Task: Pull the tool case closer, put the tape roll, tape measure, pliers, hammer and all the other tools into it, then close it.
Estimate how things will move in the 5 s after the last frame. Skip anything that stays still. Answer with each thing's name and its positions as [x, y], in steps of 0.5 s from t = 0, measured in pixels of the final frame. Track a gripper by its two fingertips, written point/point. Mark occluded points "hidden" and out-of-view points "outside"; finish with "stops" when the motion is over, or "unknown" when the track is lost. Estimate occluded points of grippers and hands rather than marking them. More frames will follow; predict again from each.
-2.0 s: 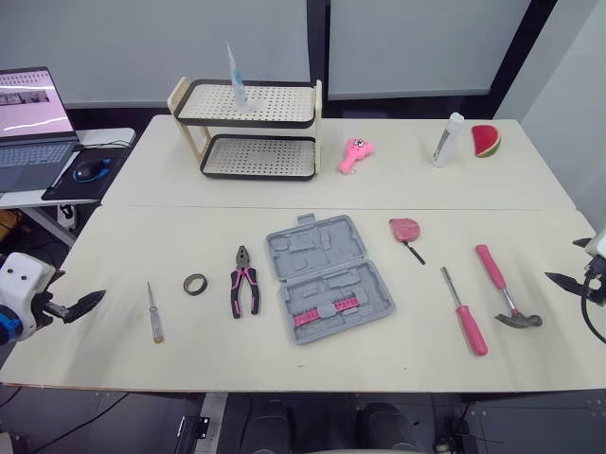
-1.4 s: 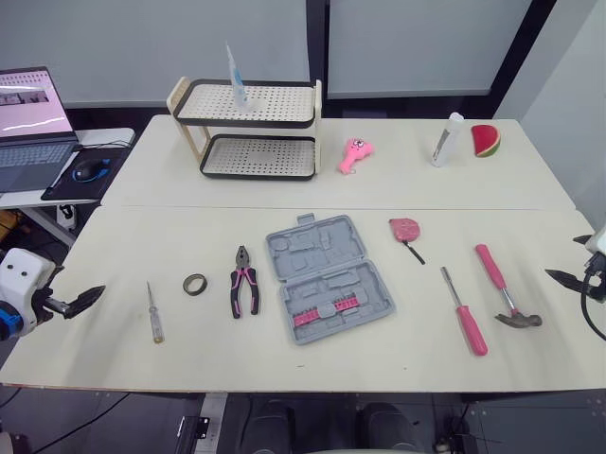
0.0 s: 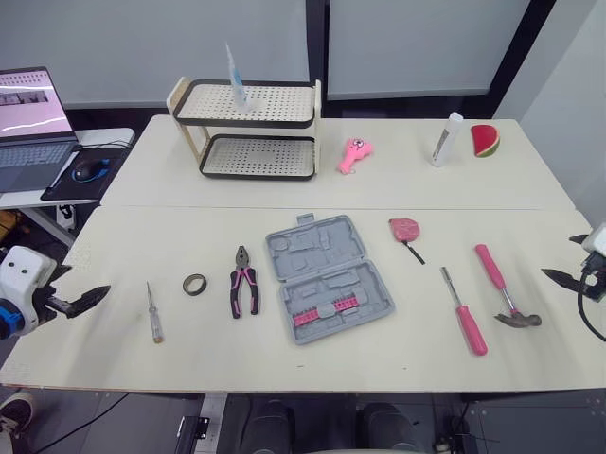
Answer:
gray plastic tool case: [329, 279] [329, 279] [329, 279] [331, 280] [334, 280] [337, 281] [350, 302] [358, 326] [360, 344] [359, 349] [359, 350]
left gripper: [72, 267]/[111, 286] [172, 259]/[184, 273] [242, 270]/[242, 277] [259, 274]/[258, 280] [275, 277]/[273, 282] [291, 280]/[289, 285] [304, 296]/[301, 300] [311, 315]/[308, 319] [312, 329]/[309, 333] [312, 335]/[309, 339] [308, 334]/[306, 339]
right gripper: [568, 238]/[541, 269] [470, 233]/[463, 250] [415, 239]/[417, 243] [400, 247]/[402, 250] [386, 254]/[387, 257] [371, 261]/[372, 264] [390, 289]/[391, 292] [402, 315]/[403, 318] [407, 333]/[408, 336] [408, 339]/[409, 342] [411, 340]/[411, 343]

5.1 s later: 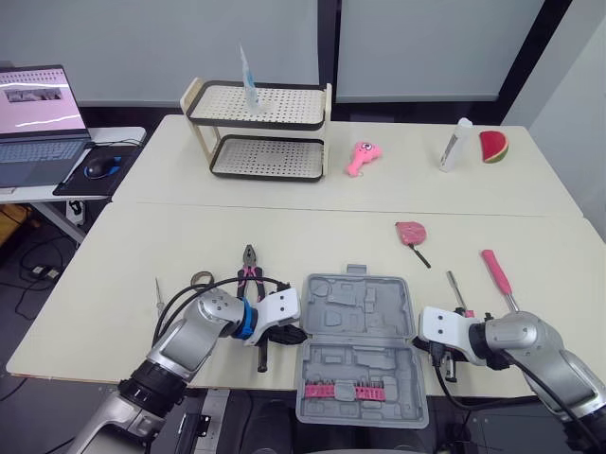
black tape roll: [195, 284] [195, 284] [195, 284] [195, 284] [195, 284] [195, 284] [195, 284] [195, 284] [195, 284] [195, 284] [240, 283]
left gripper: [308, 334]/[306, 339] [250, 276]/[254, 287] [150, 267]/[173, 284] [74, 282]/[112, 298] [86, 295]/[124, 313] [117, 302]/[150, 319] [190, 275]/[202, 288] [186, 280]/[198, 292] [202, 276]/[210, 291] [201, 281]/[204, 286] [244, 284]/[246, 289]
right gripper: [412, 340]/[412, 343] [461, 289]/[458, 301] [541, 265]/[522, 287] [577, 254]/[548, 283] [453, 229]/[433, 265] [356, 237]/[347, 290] [353, 238]/[341, 288] [361, 253]/[347, 303] [361, 253]/[347, 302] [362, 255]/[347, 305] [360, 262]/[346, 311]

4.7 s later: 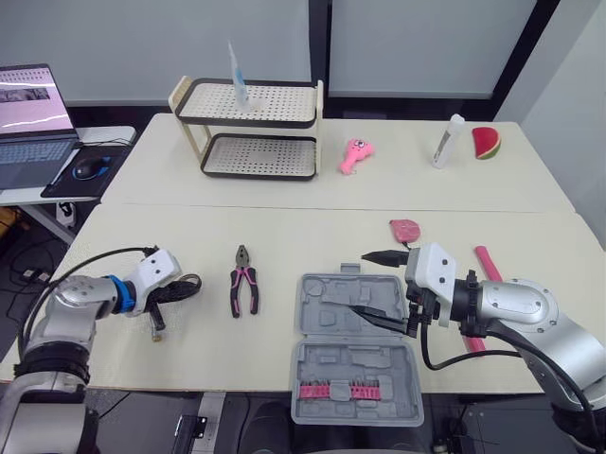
black tape roll: [190, 284] [272, 282] [310, 283] [315, 285] stops
left gripper: [197, 283]/[199, 288] [276, 284]/[277, 290] [313, 285]/[312, 290] [319, 288]/[318, 293] [320, 288]/[319, 299] [319, 288]/[315, 300] [325, 275]/[320, 291] [324, 281]/[323, 295] [324, 279]/[324, 294] [303, 258]/[305, 280] [176, 251]/[194, 277]
right gripper: [361, 256]/[347, 305] [359, 265]/[346, 314] [363, 269]/[348, 317] [364, 270]/[348, 317] [364, 269]/[348, 316] [364, 267]/[348, 314] [363, 266]/[347, 312] [365, 269]/[348, 315] [366, 267]/[350, 314] [395, 255]/[379, 298] [506, 247]/[482, 283]

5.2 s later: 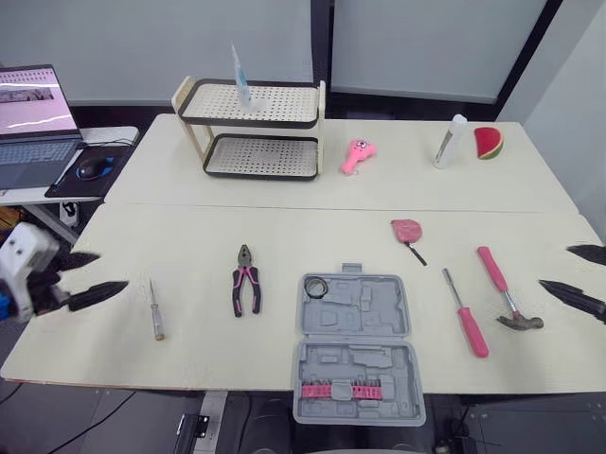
left gripper: [100, 255]/[129, 282] [167, 221]/[190, 253] [234, 186]/[252, 225] [314, 198]/[324, 242] [332, 204]/[341, 248] [334, 205]/[343, 249] [340, 216]/[347, 261] [348, 230]/[352, 276] [355, 244]/[356, 291] [358, 240]/[360, 287] [355, 236]/[358, 282]
right gripper: [566, 248]/[539, 280] [517, 240]/[490, 268] [469, 233]/[441, 256] [433, 241]/[411, 254] [413, 241]/[398, 252] [408, 243]/[400, 249] [416, 261]/[410, 266] [426, 283]/[420, 286] [437, 305]/[430, 307] [425, 256]/[415, 260] [415, 256]/[408, 261]

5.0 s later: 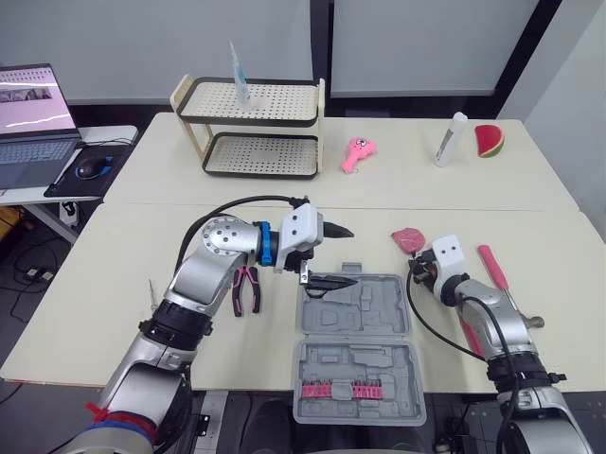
pink tape measure: [410, 242] [410, 243] [415, 256] [428, 291] [437, 343] [438, 351] [438, 351] [438, 350] [438, 349] [421, 322] [400, 288]
left gripper: [355, 236]/[358, 282] [356, 233]/[359, 280] [357, 236]/[360, 282] [359, 247]/[360, 295] [365, 269]/[361, 319] [366, 278]/[362, 330] [368, 292]/[364, 346] [369, 299]/[365, 355] [368, 297]/[365, 352] [356, 281]/[357, 333] [341, 263]/[347, 310]
right gripper: [415, 256]/[408, 261] [415, 256]/[411, 259] [423, 268]/[420, 270] [438, 306]/[435, 309] [443, 362]/[439, 366] [440, 367]/[436, 379] [440, 342]/[446, 377] [437, 328]/[449, 374] [432, 329]/[440, 369] [415, 303]/[420, 340] [395, 270]/[397, 305]

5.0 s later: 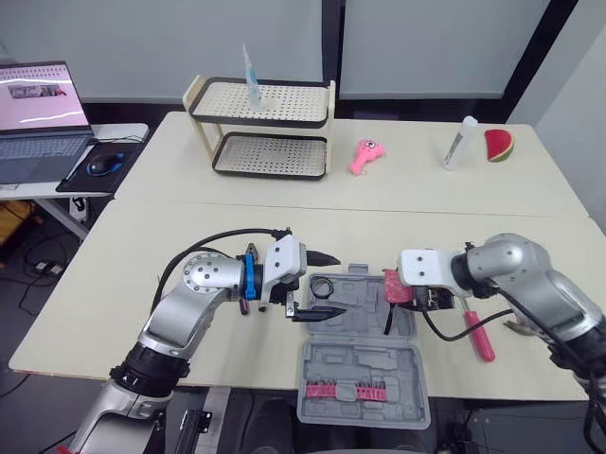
pink tape measure: [400, 288] [395, 293] [390, 293] stops
left gripper: [341, 263]/[347, 310] [338, 265]/[344, 312] [339, 265]/[345, 312] [342, 264]/[347, 312] [347, 262]/[351, 311] [347, 260]/[350, 308] [349, 262]/[352, 309] [347, 267]/[350, 316] [250, 245]/[259, 288] [85, 259]/[117, 283] [58, 277]/[95, 297]
right gripper: [395, 270]/[397, 305] [389, 277]/[391, 309] [384, 275]/[387, 316] [404, 260]/[411, 305] [396, 267]/[391, 290] [392, 278]/[389, 288] [385, 284]/[382, 294] [384, 285]/[381, 294] [438, 244]/[428, 270] [560, 258]/[534, 288] [579, 261]/[551, 288]

